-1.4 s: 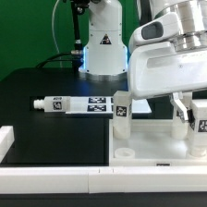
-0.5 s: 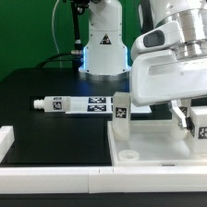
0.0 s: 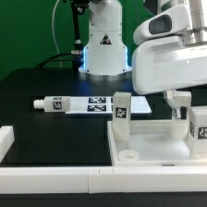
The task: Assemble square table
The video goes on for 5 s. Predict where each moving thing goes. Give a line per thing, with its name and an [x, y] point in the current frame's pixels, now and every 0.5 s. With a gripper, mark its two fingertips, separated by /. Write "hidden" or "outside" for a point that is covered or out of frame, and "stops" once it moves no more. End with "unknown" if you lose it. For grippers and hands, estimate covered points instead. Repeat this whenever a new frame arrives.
gripper: [185, 119]/outside [182, 122]/outside [194, 128]/outside [190, 128]/outside [198, 125]/outside [195, 126]/[204, 131] [188, 124]/outside [187, 129]/outside [195, 128]/outside [195, 127]/outside [199, 126]/outside

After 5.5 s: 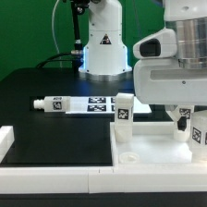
gripper: [186, 130]/outside [184, 135]/outside [186, 131]/outside [192, 129]/outside [194, 126]/outside [198, 126]/[205, 133] [202, 126]/outside [192, 123]/outside [181, 127]/outside [194, 127]/outside [194, 126]/outside

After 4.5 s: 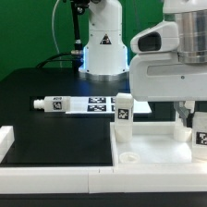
gripper: [194, 127]/outside [194, 126]/outside [200, 123]/[205, 129] [190, 122]/outside [184, 124]/outside [189, 128]/outside [199, 126]/outside [204, 125]/outside [205, 123]/outside [189, 125]/outside [185, 128]/outside

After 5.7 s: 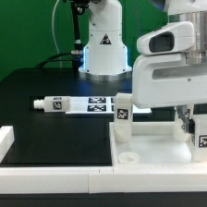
white table leg: [202, 138] [201, 138] [200, 138] [202, 138] [202, 138] [202, 138] [202, 138] [202, 138] [197, 138] [193, 138] [193, 137]
white square tabletop: [160, 147] [160, 147] [160, 147] [160, 147] [160, 147] [160, 147] [160, 147] [160, 147] [157, 144] [155, 143] [155, 144]
gripper: [193, 132]/outside [193, 130]/outside [196, 128]/outside [204, 128]/outside [203, 124]/outside [198, 109]/outside [183, 116]/outside [186, 130]/outside [189, 130]/outside [184, 129]/[204, 132] [173, 108]/outside

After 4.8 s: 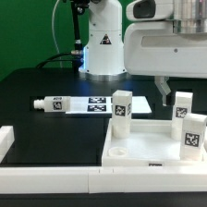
gripper: [181, 113]/outside [172, 110]/outside [137, 87]/[181, 88] [127, 88]/[171, 84] [108, 86]/[145, 79] [91, 80]/[116, 71] [86, 77]/[101, 69] [73, 83]/[80, 73] [70, 85]/[77, 76] [48, 94]/[56, 84] [46, 97]/[54, 87]

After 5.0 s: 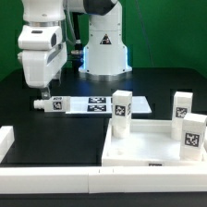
white table leg: [53, 104] [53, 104] [54, 103] [53, 100] [48, 101] [46, 105] [49, 111] stops
gripper: [46, 97]/[54, 87] [49, 107]/[56, 95] [47, 108]/[54, 98] [46, 103]/[51, 98] [38, 101]/[50, 98] [40, 103]/[52, 102] [42, 110]/[54, 110] [38, 110]/[65, 108] [42, 103]/[70, 98] [34, 104]/[62, 100] [33, 107]/[61, 102]

